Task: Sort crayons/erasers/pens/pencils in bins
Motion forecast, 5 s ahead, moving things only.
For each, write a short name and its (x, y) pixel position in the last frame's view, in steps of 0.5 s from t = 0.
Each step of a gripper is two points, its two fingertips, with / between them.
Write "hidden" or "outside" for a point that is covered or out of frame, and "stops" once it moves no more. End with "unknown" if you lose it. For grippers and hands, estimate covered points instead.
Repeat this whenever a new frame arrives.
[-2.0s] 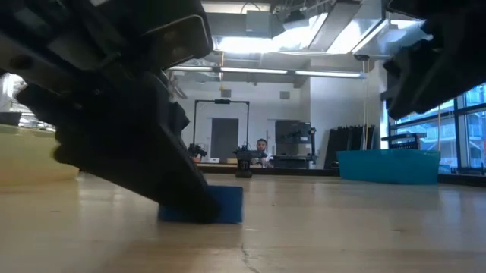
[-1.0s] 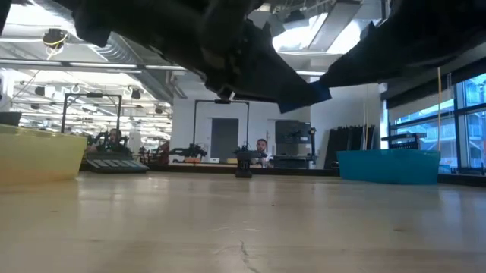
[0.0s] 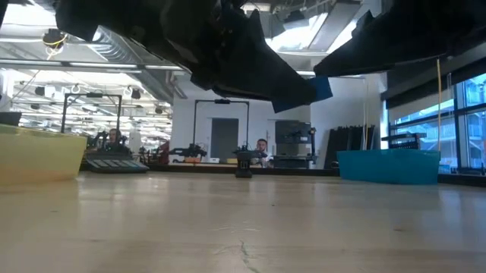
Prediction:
blue eraser: (301, 94) (303, 89) (313, 68) (312, 68) hidden hidden hidden hidden hidden hidden hidden
robot's left gripper: (312, 96)/(313, 95) (312, 97)/(313, 97) (328, 67)/(329, 66) (318, 78)/(323, 75) (275, 87)/(285, 82) (244, 116)/(250, 113) (244, 117)/(251, 113) (199, 141)/(199, 143) (157, 115)/(153, 111) (175, 85)/(178, 83) (154, 127)/(156, 131)
robot's right gripper: (318, 70)/(312, 75) (325, 69)/(315, 74) (317, 75)/(310, 79) (321, 89)/(320, 89) (432, 85)/(430, 86) outside outside outside outside (401, 6)/(364, 33) (172, 46)/(166, 61)

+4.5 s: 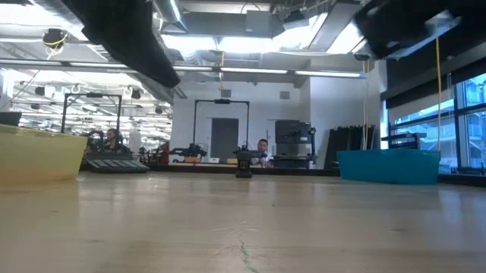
red eraser: hidden hidden hidden hidden hidden hidden (278, 198) (313, 201) (372, 206) (410, 209) (416, 207)
robot's left gripper: (175, 85)/(178, 83) (154, 127)/(156, 131) (145, 141)/(146, 148) (136, 129)/(140, 135) (137, 117)/(141, 121) (131, 115)/(134, 120) (122, 114)/(125, 118) (135, 110)/(140, 112) (170, 84)/(174, 77) (156, 83)/(155, 72) (158, 82)/(158, 72)
robot's right gripper: (401, 6)/(364, 33) (172, 46)/(166, 61) outside outside outside outside (207, 204)/(200, 202) (373, 135)/(363, 136) (468, 128)/(454, 130) (434, 194)/(373, 185) (424, 219)/(393, 213)

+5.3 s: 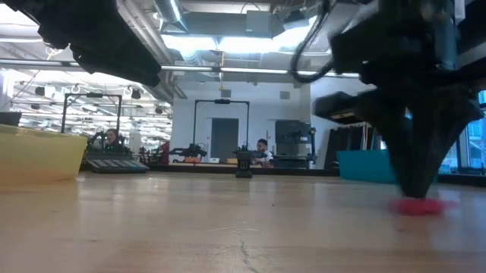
red eraser: (419, 206) (453, 211) (458, 211) (458, 211) (475, 177) hidden hidden hidden hidden hidden hidden
robot's left gripper: (158, 82)/(158, 71) (169, 82)/(172, 72) (178, 81)/(182, 70) (179, 82)/(183, 72) (179, 82)/(183, 72) (186, 77)/(193, 65) (208, 59)/(215, 43) (214, 69)/(222, 54) (172, 97)/(167, 83) outside outside
robot's right gripper: (416, 202)/(409, 201) (464, 163)/(456, 163) (481, 213)/(426, 205) (466, 226)/(435, 221) outside/(466, 180) outside outside outside (368, 31)/(345, 45) (279, 98)/(273, 105) (215, 102)/(216, 117)

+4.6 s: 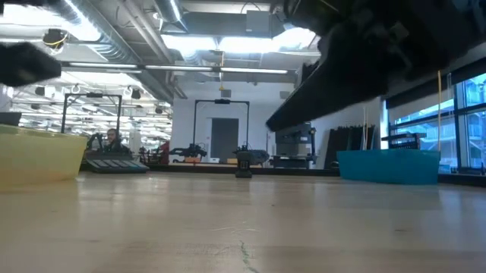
yellow eraser: hidden hidden hidden hidden (80, 123) (206, 56) (229, 55) (232, 58) (289, 49) hidden hidden
robot's left gripper: outside outside outside outside (80, 133)/(69, 133) (228, 48)/(231, 43) (234, 52)/(239, 47) (238, 47)/(242, 41) (224, 37)/(234, 24) (202, 17)/(210, 8) (204, 33)/(212, 27)
robot's right gripper: (274, 122)/(267, 127) (215, 103)/(216, 118) (219, 98)/(218, 115) (217, 90)/(216, 109) (203, 48)/(206, 82) (205, 47)/(219, 77) (207, 45)/(222, 67) (216, 59)/(218, 62) (271, 61)/(273, 63) outside outside

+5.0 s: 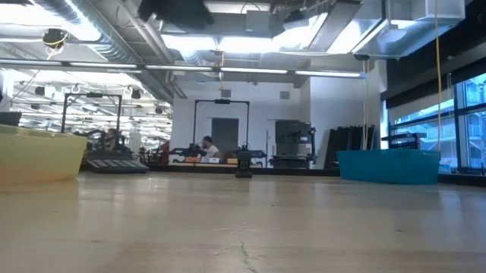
robot's left gripper: (204, 33)/(212, 27) (204, 1)/outside (189, 11)/(187, 2) (159, 25)/(156, 17) (143, 42)/(139, 35) (134, 46)/(128, 38) (129, 47)/(124, 41) (120, 34)/(120, 34) (114, 37)/(113, 37) stops
robot's right gripper: outside (462, 52)/(431, 63) outside outside (391, 16)/(377, 27) (387, 35)/(378, 42) (389, 45)/(383, 49) (388, 60)/(382, 63) (388, 58)/(387, 58) (383, 56)/(382, 57) (369, 82)/(369, 83)

